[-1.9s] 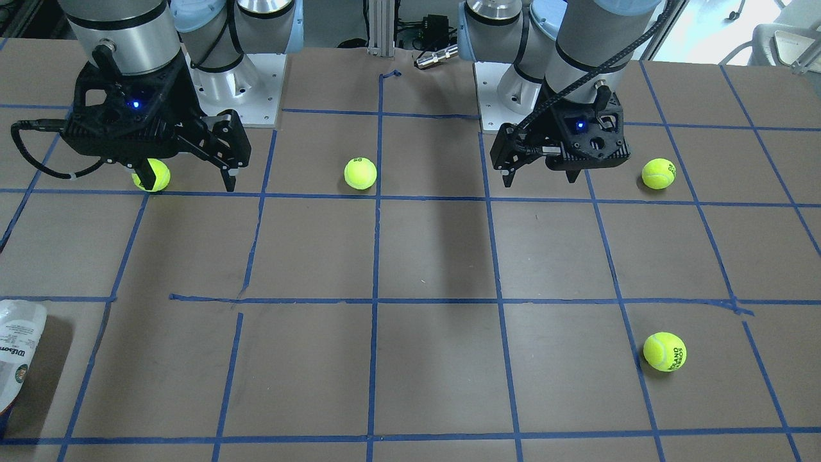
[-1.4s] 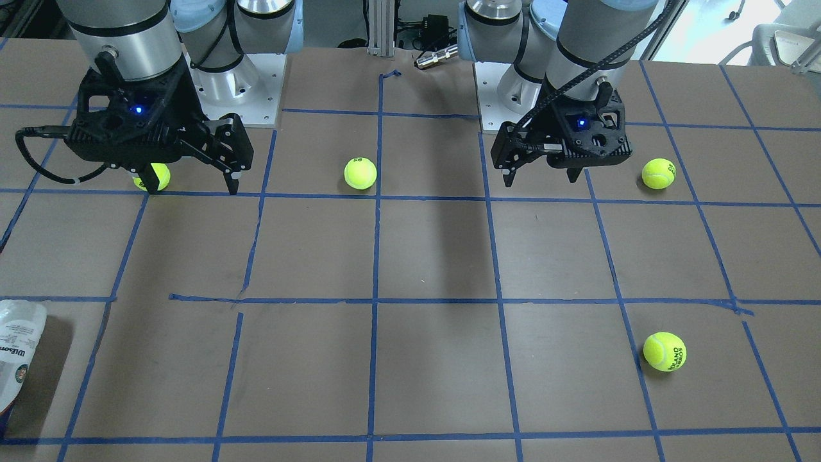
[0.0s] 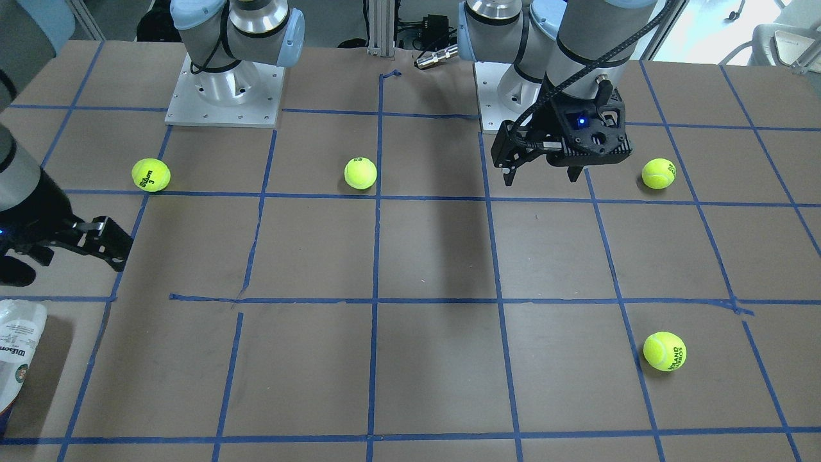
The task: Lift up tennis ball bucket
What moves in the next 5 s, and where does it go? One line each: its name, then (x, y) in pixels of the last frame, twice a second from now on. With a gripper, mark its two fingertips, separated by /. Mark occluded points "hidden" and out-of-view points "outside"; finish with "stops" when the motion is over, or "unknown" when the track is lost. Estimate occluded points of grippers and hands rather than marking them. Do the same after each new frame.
white and blue tennis ball can: (9, 354) (9, 354) (9, 354) (11, 355) (14, 357) (33, 363) (55, 371) (76, 379) (201, 390) (332, 387) (418, 380)
robot's right gripper: (120, 265)/(52, 259) (44, 307)/outside (17, 340)/outside (30, 351)/outside (40, 351)/outside (40, 351)/outside (41, 345)/(3, 349) (85, 344)/(46, 361) (194, 359)/(165, 391) (319, 365)/(306, 401) (413, 362)/(415, 397)

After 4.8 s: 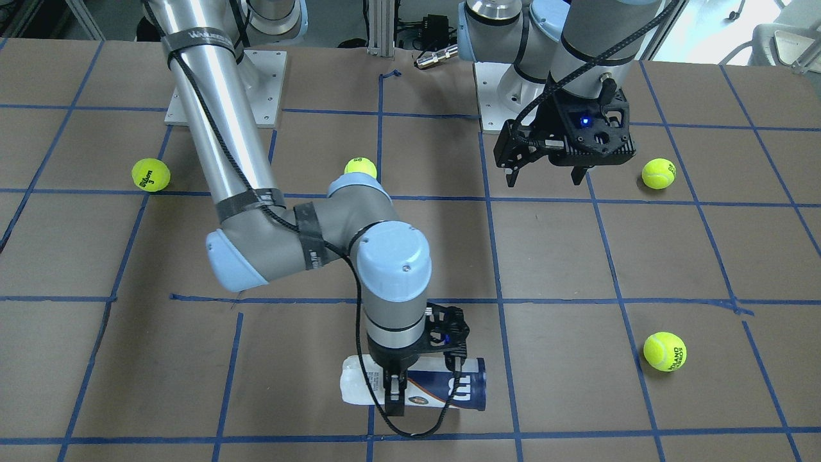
white and blue tennis ball can: (413, 382) (426, 376) (439, 370) (449, 364) (448, 357) (447, 351) (445, 340) (442, 324) (439, 308) (440, 316) (441, 320)
robot's left gripper: (570, 182)/(511, 184) (575, 182)/(515, 182) (575, 180)/(515, 181) (591, 181)/(532, 183) (627, 197)/(567, 199) (601, 252)/(548, 246) (560, 316)/(515, 312) (531, 340)/(493, 340) (512, 310)/(478, 314) (505, 302)/(472, 308) (497, 311)/(466, 317)
robot's right gripper: (391, 366)/(388, 402) (424, 354)/(429, 390) (420, 336)/(429, 382) (382, 296)/(385, 349) (257, 224)/(223, 278) (213, 177)/(134, 200) (226, 180)/(148, 178) (245, 176)/(173, 173) stops

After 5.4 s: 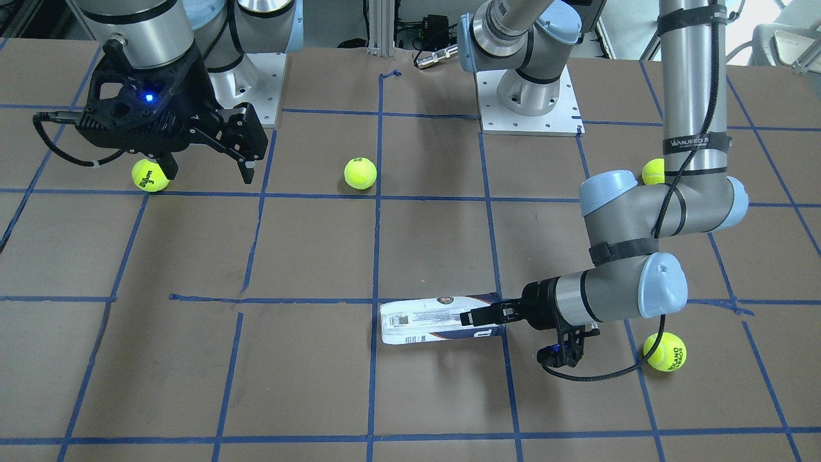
white and blue tennis ball can: (441, 320) (437, 318) (464, 325) (495, 333) (526, 340) (528, 350) (526, 360) (517, 363) (498, 356) (479, 350) (468, 343)
robot's left gripper: (492, 313)/(462, 319) (483, 313)/(463, 319) (488, 324)/(487, 325) (517, 339)/(517, 339) (528, 341)/(528, 341) (525, 344)/(525, 344) (520, 352)/(520, 352) (501, 360)/(501, 360) (469, 356)/(469, 356) (454, 344)/(454, 344) (449, 339)/(449, 339)

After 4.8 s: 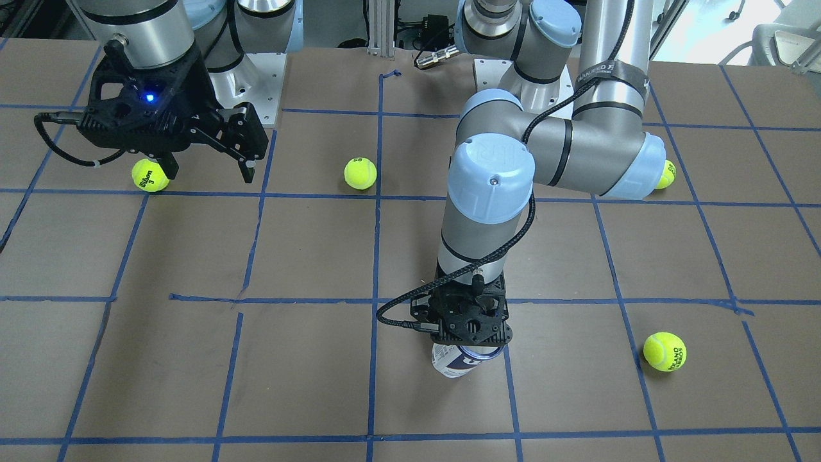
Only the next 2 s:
robot's left gripper: (450, 341)/(450, 341) (449, 336)/(449, 336) (480, 316)/(427, 315) (505, 275)/(441, 274) (535, 212)/(469, 212)

